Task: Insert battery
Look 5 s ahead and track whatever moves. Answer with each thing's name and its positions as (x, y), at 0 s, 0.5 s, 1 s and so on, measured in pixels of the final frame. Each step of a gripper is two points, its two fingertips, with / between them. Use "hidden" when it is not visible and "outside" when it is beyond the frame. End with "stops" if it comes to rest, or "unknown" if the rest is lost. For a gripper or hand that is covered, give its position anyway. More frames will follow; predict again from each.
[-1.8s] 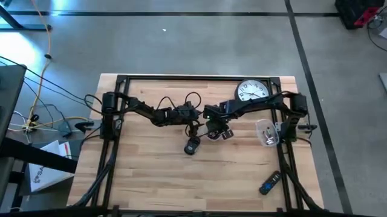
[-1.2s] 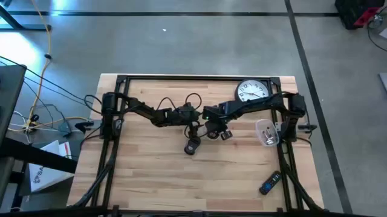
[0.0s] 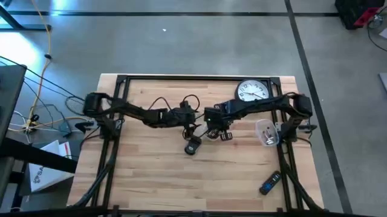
left gripper: (189, 139)/(193, 131) (181, 142)/(183, 132) (185, 145)/(184, 136) (186, 147)/(186, 138) (187, 149)/(188, 141) (187, 151)/(187, 144) (185, 156)/(184, 148) (186, 155)/(185, 147) (187, 158)/(186, 148) stops
right gripper: (212, 134)/(209, 131) (210, 133)/(210, 129) (209, 132)/(209, 128) (209, 133)/(209, 129) (208, 133)/(209, 129) (207, 133)/(208, 130) (198, 145)/(199, 142) (193, 150)/(193, 146) stops

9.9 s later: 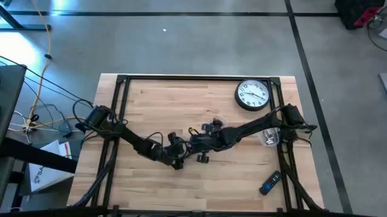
left gripper: (192, 154)/(189, 143) (191, 152)/(188, 142) (190, 149)/(187, 140) (189, 148)/(186, 139) stops

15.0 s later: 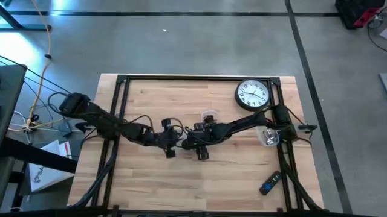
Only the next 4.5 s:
black computer mouse: (191, 143) (189, 146) (185, 144) (183, 144) (181, 145) (180, 145) (181, 143) (182, 139) (182, 135) (176, 132)
left gripper: (183, 147)/(183, 138) (182, 151)/(180, 142) (182, 150)/(178, 141) (180, 150)/(175, 141) (179, 150)/(173, 142) (179, 151)/(172, 142) (180, 148)/(175, 139) (181, 143)/(179, 134) (180, 139)/(181, 130) (173, 135)/(176, 127)
right gripper: (192, 149)/(190, 137) (189, 151)/(189, 140) (187, 150)/(186, 138) (185, 149)/(184, 138) (184, 150)/(183, 139) (183, 151)/(182, 139) (184, 148)/(183, 137) (185, 145)/(184, 133) (184, 141)/(185, 130) (178, 138)/(180, 127)

